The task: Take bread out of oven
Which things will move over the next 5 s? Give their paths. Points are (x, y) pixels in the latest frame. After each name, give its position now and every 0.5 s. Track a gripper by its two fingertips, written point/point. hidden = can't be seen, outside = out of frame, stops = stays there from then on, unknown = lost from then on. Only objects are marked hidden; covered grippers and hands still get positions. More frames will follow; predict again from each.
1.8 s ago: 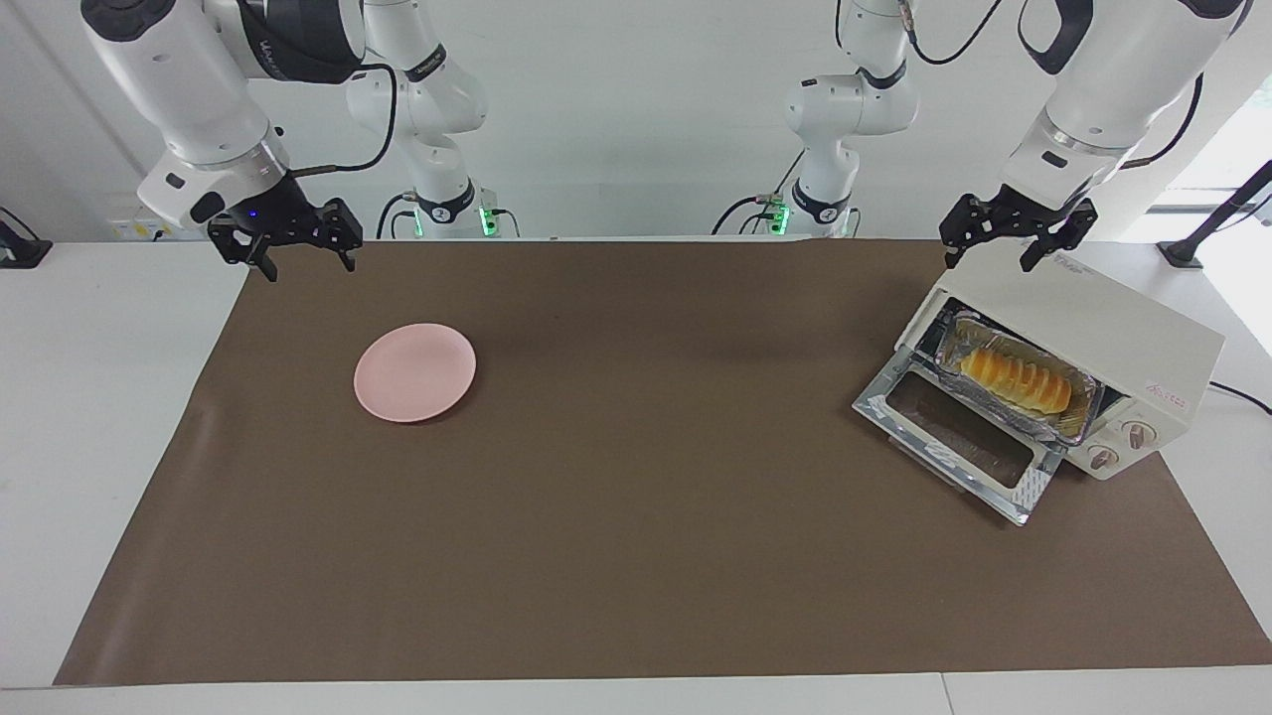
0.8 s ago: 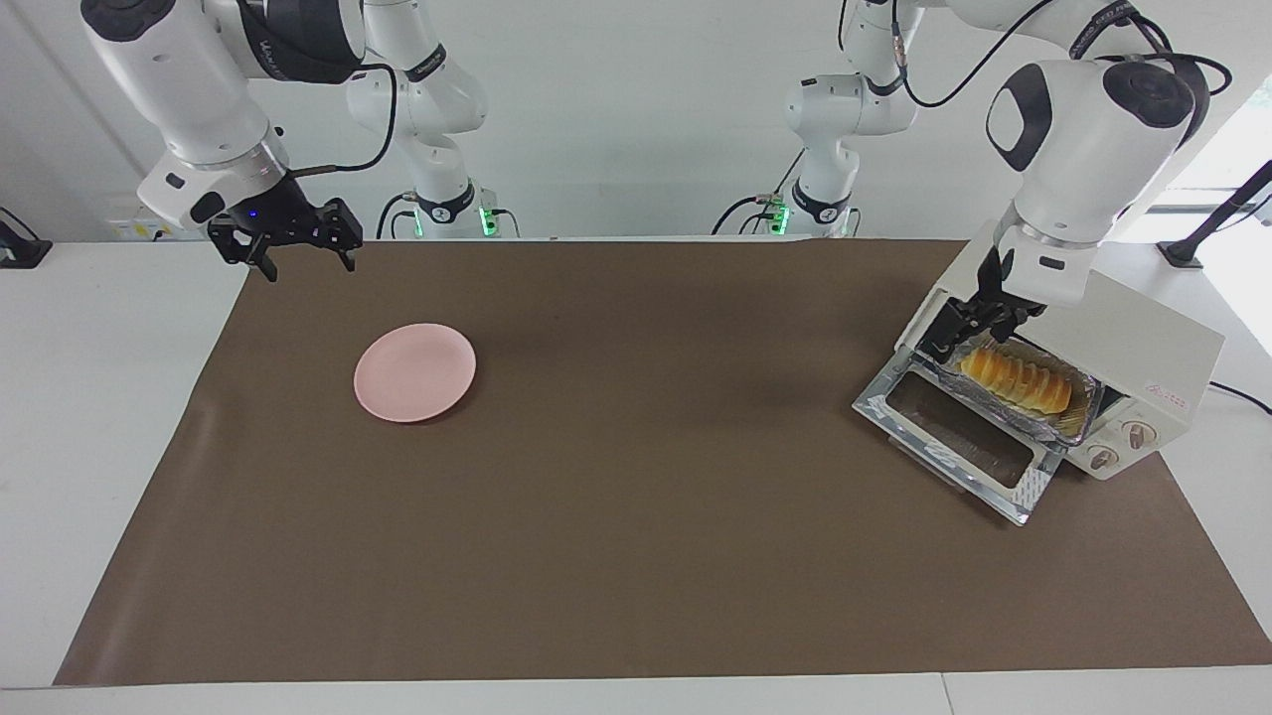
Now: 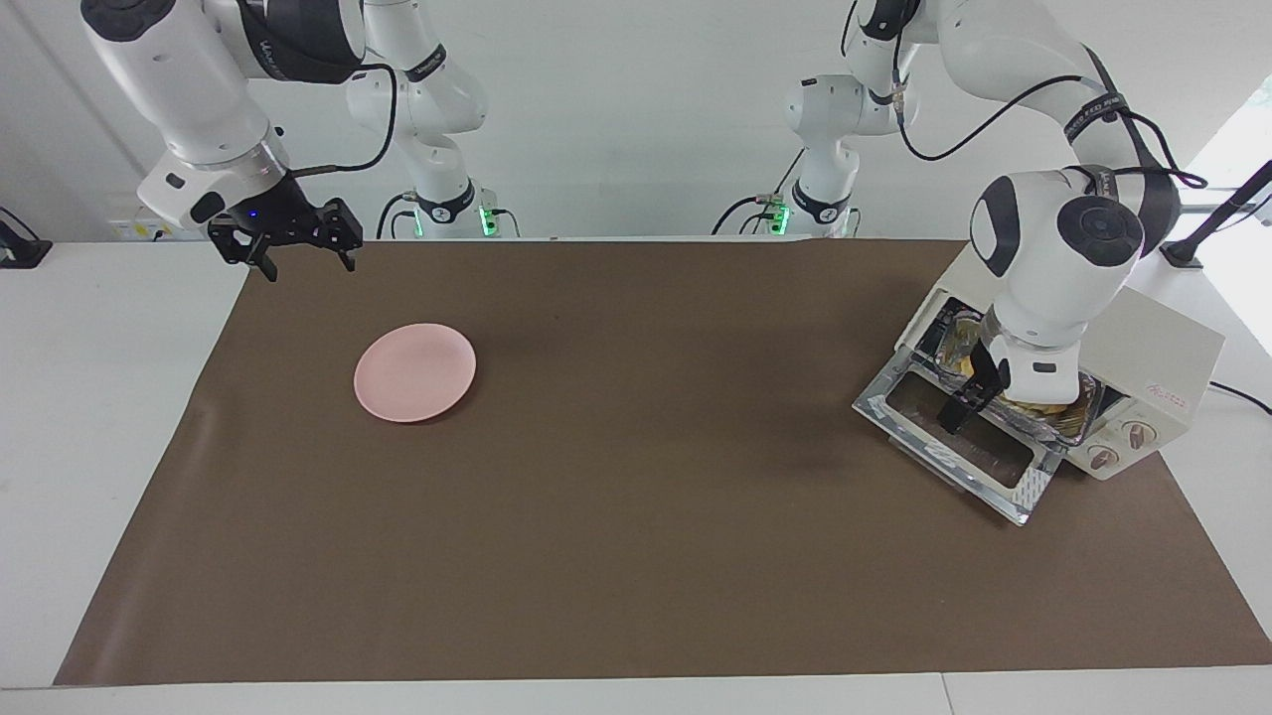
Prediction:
foil tray: (1016, 377) (1016, 377) (1016, 377) (937, 403) (822, 420) (726, 424) (713, 429) stops
golden ridged bread: (1016, 379) (1016, 379) (1016, 379) (936, 407) (821, 427) (729, 435) (718, 441) stops
robot's left gripper: (957, 427)/(997, 390) (977, 435)/(1009, 398) (991, 435)/(1009, 412) (973, 431)/(974, 431) (758, 432)/(759, 431) (678, 443)/(679, 443) (694, 449)/(738, 449) (914, 318)/(979, 307) (948, 262)/(1014, 253) stops
robot's right gripper: (275, 275)/(347, 266) (275, 275)/(347, 266) (275, 275)/(347, 266) (275, 275)/(347, 266) (275, 275)/(347, 266) (275, 275)/(347, 266) (280, 275)/(352, 265) (294, 277)/(367, 272) (417, 319)/(485, 319) (572, 389)/(633, 396) (616, 432)/(674, 440)

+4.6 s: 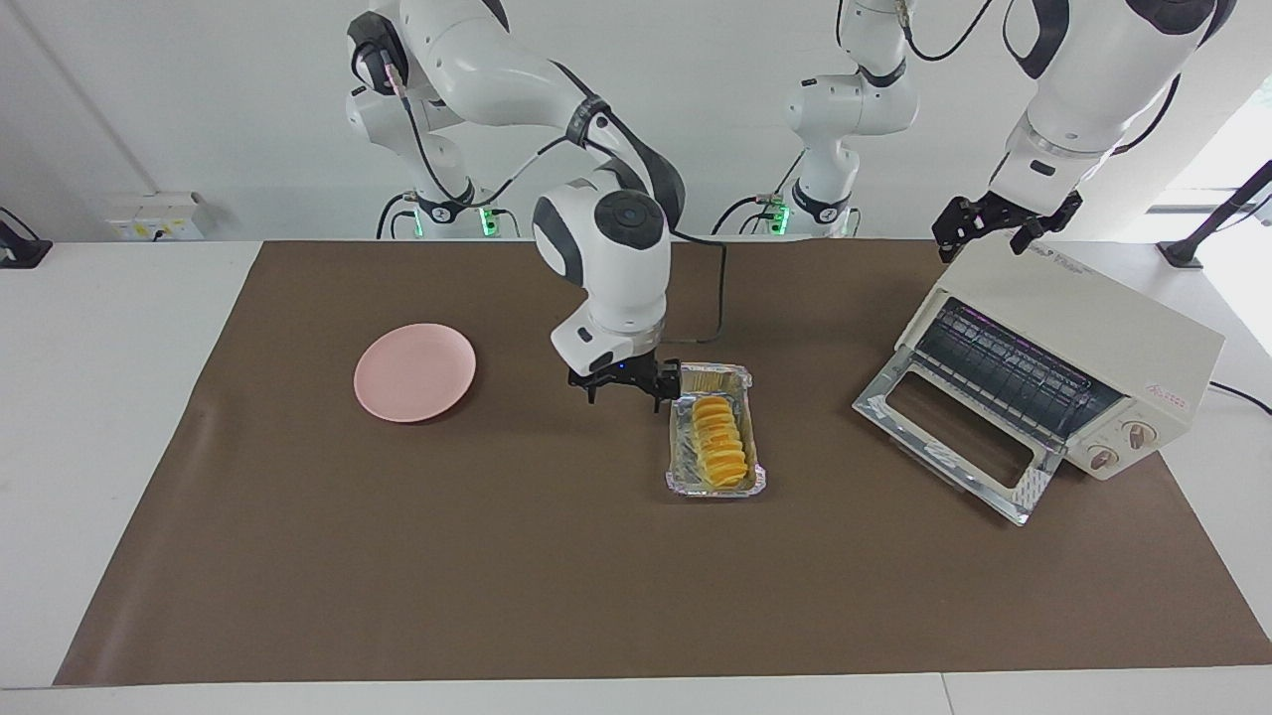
foil tray: (713, 429) (713, 429) (713, 429) (711, 430) (708, 431) (641, 443) (506, 475) (416, 515) (404, 538) stops
golden ridged bread: (718, 441) (718, 441) (718, 441) (718, 441) (716, 441) (652, 456) (522, 490) (433, 527) (421, 550) stops
robot's right gripper: (593, 400)/(652, 409) (619, 435)/(677, 443) (631, 451)/(687, 458) (641, 458)/(677, 462) (664, 465)/(665, 466) (622, 469)/(623, 469) (432, 520)/(434, 520) (351, 553)/(352, 553) (350, 576)/(353, 576) (318, 548)/(373, 548) (362, 541)/(430, 539)

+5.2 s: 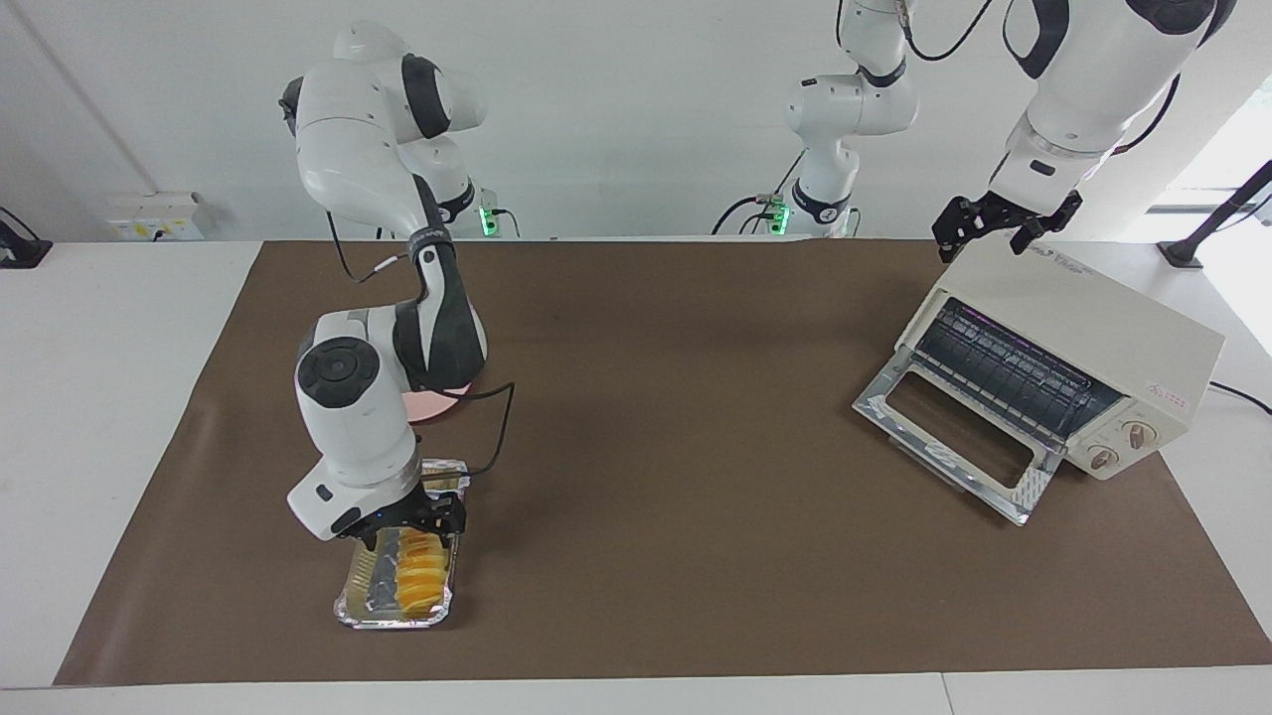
golden ridged bread: (421, 556) (421, 556) (421, 556) (423, 556) (410, 532) (399, 434) (424, 384) stops
robot's right gripper: (374, 544)/(442, 542) (373, 551)/(440, 549) (384, 554)/(441, 553) (414, 559)/(431, 559) (404, 540)/(410, 540) (389, 431)/(396, 431) (422, 381)/(427, 381) (420, 377)/(425, 377) (408, 372)/(438, 372) (359, 328)/(422, 331) (275, 260)/(353, 256)

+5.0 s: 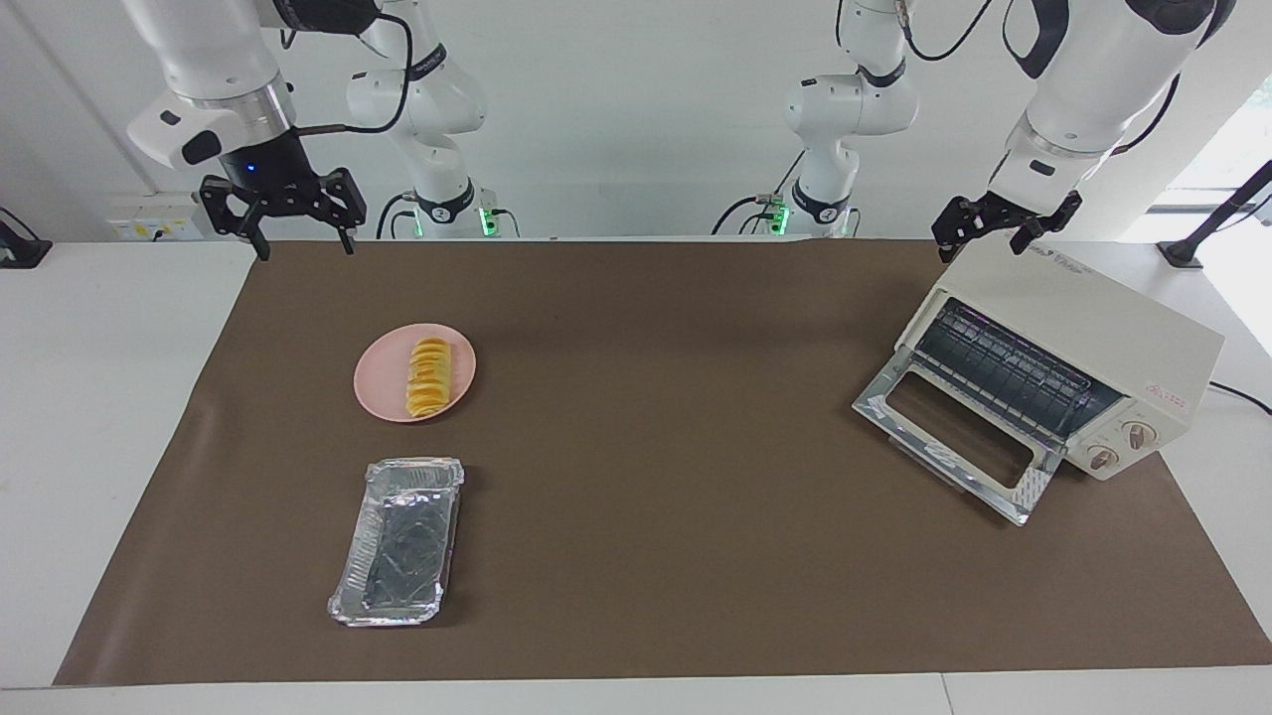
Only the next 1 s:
robot's right gripper: (271, 257)/(349, 252) (247, 263)/(326, 257) (247, 267)/(326, 261)

